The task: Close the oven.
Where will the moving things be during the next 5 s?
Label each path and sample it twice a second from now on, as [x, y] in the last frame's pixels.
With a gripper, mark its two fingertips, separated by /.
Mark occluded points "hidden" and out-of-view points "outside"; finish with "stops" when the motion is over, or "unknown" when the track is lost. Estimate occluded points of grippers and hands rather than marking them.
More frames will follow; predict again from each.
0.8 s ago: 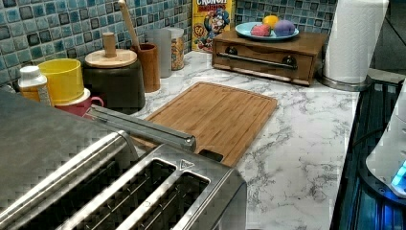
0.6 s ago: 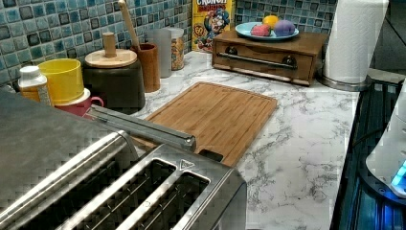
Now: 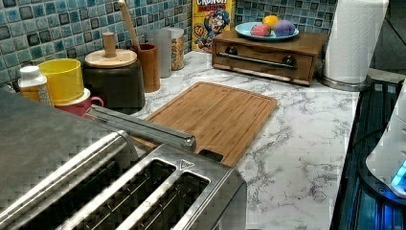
toaster oven door: [123, 147] [123, 147] [123, 147] [123, 147] [123, 147] [123, 147] [123, 147] [123, 147] [123, 146] [121, 140] [115, 134]
black robot gripper: outside [158, 20]/[156, 18] [171, 41]/[169, 38] [179, 68]/[177, 66] [178, 106]/[175, 104] [169, 116]/[166, 114] [161, 127]/[158, 124] [155, 132]/[152, 129] [154, 129]/[150, 127] [148, 118]/[144, 116] [134, 105]/[129, 103]

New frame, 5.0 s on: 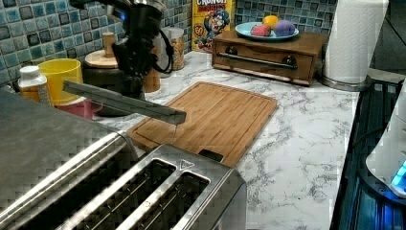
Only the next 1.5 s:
toaster oven door: [115, 134] [96, 134] [90, 137] [93, 135]
black robot gripper: [134, 105]/[129, 103] [89, 105]/[85, 104] [82, 109]/[78, 107] [76, 93]/[72, 91]

